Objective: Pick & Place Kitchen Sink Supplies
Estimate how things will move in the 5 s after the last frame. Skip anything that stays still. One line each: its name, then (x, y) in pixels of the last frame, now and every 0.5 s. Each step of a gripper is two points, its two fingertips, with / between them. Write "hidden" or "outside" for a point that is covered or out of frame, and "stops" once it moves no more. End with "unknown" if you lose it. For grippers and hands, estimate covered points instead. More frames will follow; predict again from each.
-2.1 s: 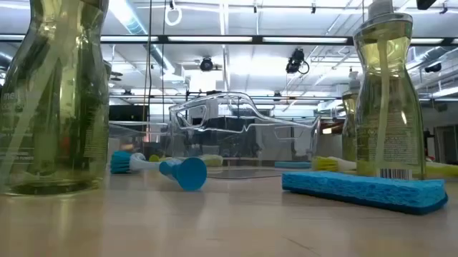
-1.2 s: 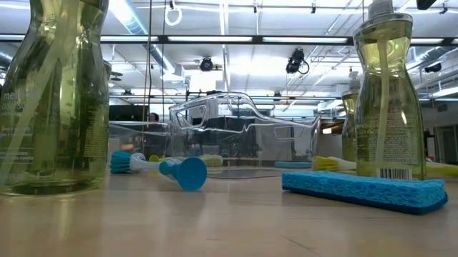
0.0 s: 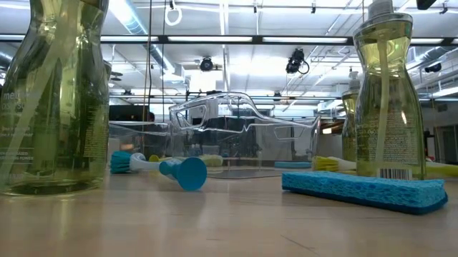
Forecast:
robot's right gripper: outside outside outside outside outside outside outside outside outside (365, 29)/(364, 30) (357, 56)/(357, 57)

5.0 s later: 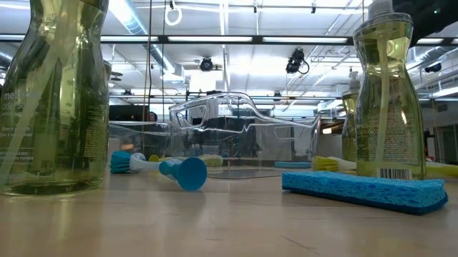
yellow dish soap pump bottle: (356, 122) (356, 122) (356, 122) (356, 122) (356, 122) (356, 122) (356, 122) (356, 122) (358, 122) (360, 121) (352, 109)
robot's right gripper: (357, 56)/(357, 57) (362, 65)/(367, 66) (359, 73)/(369, 74) (353, 76)/(363, 78) (347, 85)/(358, 86) (344, 84)/(356, 86) (340, 81)/(350, 84) (336, 89)/(346, 91) (339, 90)/(346, 91) (339, 89)/(343, 89) (336, 67)/(339, 68)

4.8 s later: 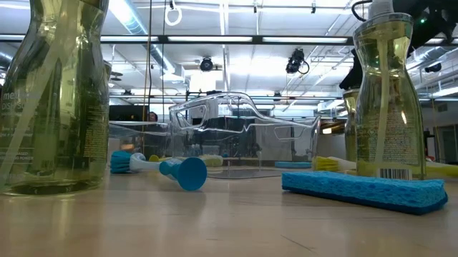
yellow dish soap pump bottle: (359, 120) (340, 92) (321, 64) (305, 53) (292, 55) (276, 66) (269, 82) (261, 94) (262, 109) (263, 115) (261, 116)
robot's right gripper: (340, 84)/(343, 84) (327, 41)/(329, 43) (307, 10)/(307, 15) outside/(298, 3) outside (263, 17)/(262, 21) (253, 34)/(253, 37) (246, 45)/(247, 49) (249, 60)/(250, 63) (251, 65)/(253, 69) (255, 57)/(257, 65)

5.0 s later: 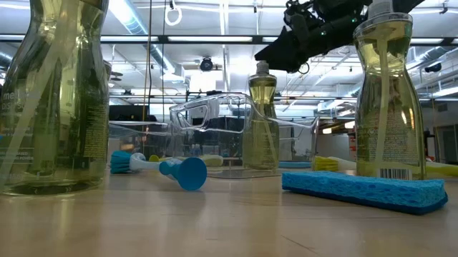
robot's right gripper: (255, 57)/(257, 65) (274, 51)/(274, 60) (316, 23)/(303, 37) outside/(338, 15) outside outside outside/(364, 15) outside/(356, 14) (391, 8)/(347, 30) (384, 11)/(353, 27) (377, 14)/(362, 22)

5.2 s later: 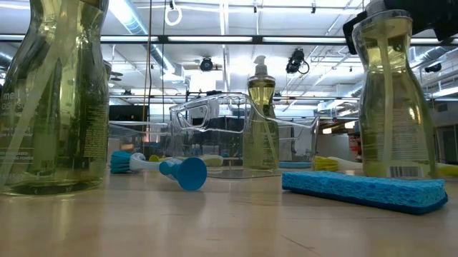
yellow dish soap pump bottle: (393, 88) (372, 38) (345, 18) (306, 41) (292, 69) (294, 89) (295, 103) (295, 109) stops
robot's right gripper: (382, 10)/(366, 20) outside outside outside (290, 13)/(288, 18) (292, 42)/(290, 47) (292, 51)/(290, 55) (290, 56)/(288, 61) (291, 53)/(287, 62) (302, 47)/(296, 60) (329, 17)/(316, 35)

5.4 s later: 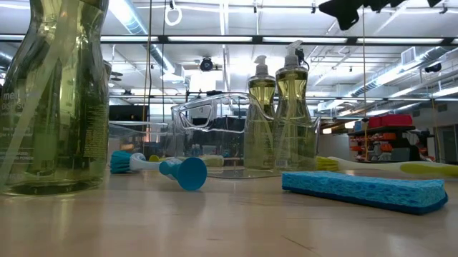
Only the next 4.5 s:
robot's right gripper: outside/(321, 10) (355, 49)/(337, 65) (347, 90)/(346, 96) (346, 102)/(347, 107) (344, 113)/(348, 117) (344, 115)/(349, 118) (349, 123)/(355, 126) (351, 137)/(356, 140) (360, 158)/(366, 160) (355, 164)/(362, 167)

